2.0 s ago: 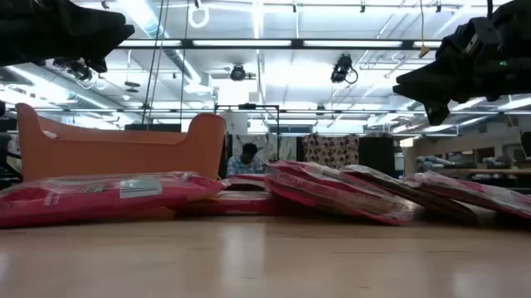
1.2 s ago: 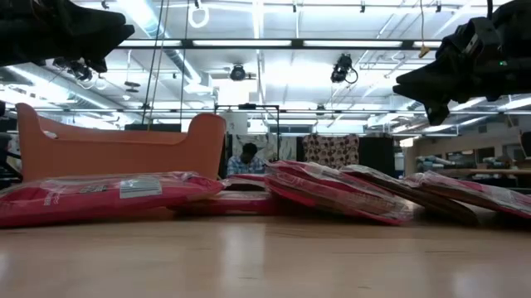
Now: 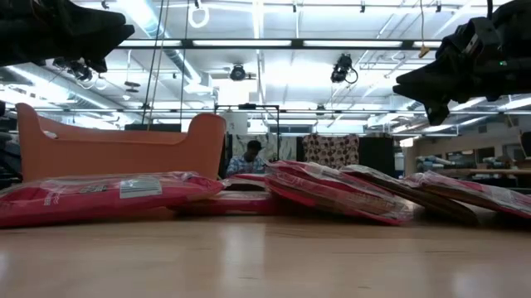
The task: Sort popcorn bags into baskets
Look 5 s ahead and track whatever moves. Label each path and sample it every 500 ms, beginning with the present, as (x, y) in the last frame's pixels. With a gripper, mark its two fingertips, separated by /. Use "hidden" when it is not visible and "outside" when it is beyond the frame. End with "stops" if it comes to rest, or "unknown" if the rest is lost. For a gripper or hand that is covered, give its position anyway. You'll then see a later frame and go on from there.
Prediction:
red wrapped popcorn bag: (408, 193) (408, 193) (408, 193) (408, 193) (408, 193) (408, 193) (408, 193) (408, 193) (408, 193) (408, 193) (398, 182)
robot's right gripper: (395, 81)/(392, 89) (396, 39)/(393, 48) (384, 46)/(381, 55) (384, 110)/(382, 115) (395, 133)/(389, 135) (404, 129)/(391, 130) (434, 147)/(396, 146) (428, 156)/(391, 156) (379, 158)/(351, 154) (374, 174)/(347, 173) (351, 190)/(347, 189)

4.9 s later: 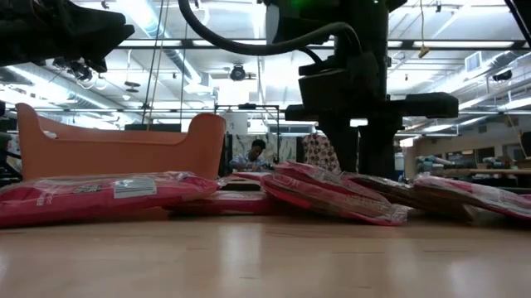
red wrapped popcorn bag: (405, 195) (373, 131) (340, 66) (308, 2) hidden hidden hidden hidden hidden hidden (234, 0)
red wrapped popcorn bag: (94, 198) (85, 198) (76, 197) (66, 197) stops
red wrapped popcorn bag: (333, 199) (321, 198) (310, 196) (299, 195) stops
red wrapped popcorn bag: (249, 203) (239, 203) (229, 202) (219, 202) stops
red wrapped popcorn bag: (483, 198) (480, 203) (477, 207) (475, 212) stops
red wrapped popcorn bag: (269, 184) (267, 187) (265, 190) stops
robot's left gripper: (133, 27)/(126, 18) (133, 28)/(126, 18) (133, 29)/(126, 19) (133, 29)/(126, 19) (133, 26)/(125, 14) outside outside outside outside outside outside
robot's right gripper: (361, 189)/(350, 188) (322, 141)/(322, 141) (299, 24)/(299, 24) outside outside outside outside outside outside outside outside

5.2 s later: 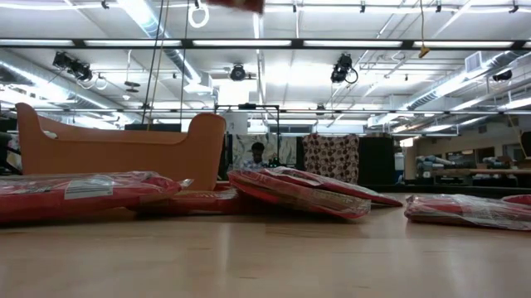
red wrapped popcorn bag: (234, 0) (181, 45) (165, 92) (155, 117) hidden hidden hidden hidden hidden hidden hidden
robot's left gripper: outside (164, 44)/(166, 43) (152, 98)/(153, 99) (149, 117)/(149, 117) (112, 131)/(112, 132) (126, 118)/(127, 122) (174, 43)/(187, 18) (129, 87)/(149, 75) (139, 112)/(153, 114) (177, 136)/(208, 143) (141, 174)/(157, 203)
robot's right gripper: outside outside (357, 15)/(349, 23) (369, 22)/(359, 30) (370, 27)/(360, 35) (370, 28)/(360, 36) (371, 32)/(360, 39) stops

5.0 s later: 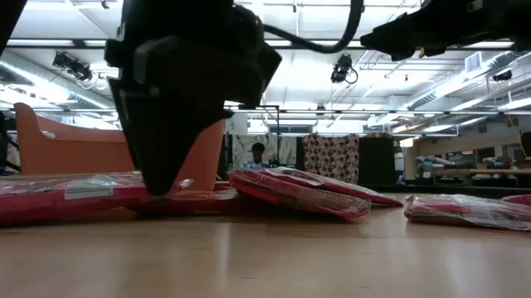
red wrapped popcorn bag: (66, 197) (56, 204) (46, 184) (99, 120) (151, 57) (171, 49) (169, 79) (167, 108) (158, 135) (150, 149) hidden
robot's left gripper: (141, 174)/(157, 203) (126, 200)/(129, 232) (113, 186)/(113, 186) (155, 32)/(155, 32) outside (198, 5)/(199, 5) (176, 38)/(176, 38) (172, 84)/(173, 84) (167, 107)/(170, 107) (137, 120)/(148, 121) (101, 97)/(111, 101)

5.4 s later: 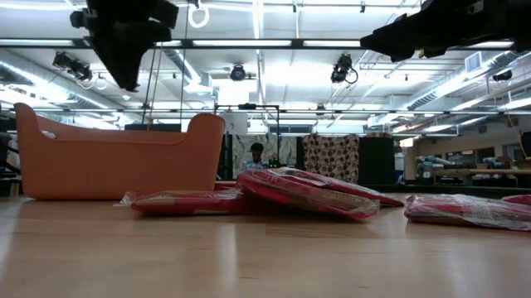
red wrapped popcorn bag: (308, 195) (308, 195) (308, 195) (308, 195) (308, 195) (314, 195) (317, 204) (290, 121) (195, 69) (144, 54) (147, 90)
red wrapped popcorn bag: (219, 202) (219, 202) (219, 202) (219, 202) (219, 202) (219, 202) (216, 203) (188, 204) (178, 204) stops
red wrapped popcorn bag: (334, 187) (334, 187) (334, 187) (334, 187) (334, 187) (335, 187) (338, 185) (345, 193) (348, 196) stops
robot's left gripper: (121, 89)/(128, 93) (240, 69)/(248, 61) (296, 110)/(307, 104) (257, 105)/(251, 107) (251, 156)/(224, 182) (270, 167)/(244, 196) (273, 203)/(258, 222) (272, 103)/(271, 103) (196, 10)/(196, 9) outside (172, 55)/(172, 54)

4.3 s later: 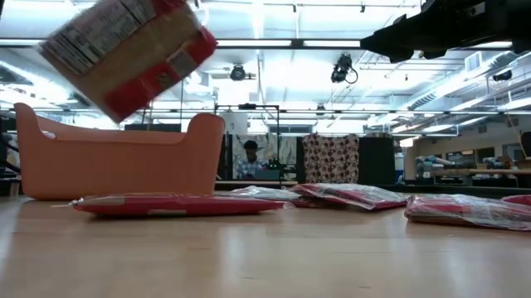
red wrapped popcorn bag: (128, 47) (168, 64) (116, 130) hidden hidden hidden hidden hidden hidden hidden hidden
red wrapped popcorn bag: (178, 204) (178, 204) (178, 204) (178, 204) (178, 204) (178, 204) (178, 204) (172, 203) (158, 199) (143, 84) (163, 67)
robot's left gripper: outside (184, 18)/(184, 18) (138, 103)/(138, 103) (148, 102)/(155, 106) (235, 72)/(240, 65) (235, 145)/(244, 145) (223, 166)/(231, 176) (183, 209)/(181, 231) (166, 205)/(166, 206) (151, 62)/(151, 62) (164, 52)/(164, 52)
robot's right gripper: (373, 37)/(360, 44) (372, 37)/(359, 44) (371, 40)/(358, 46) stops

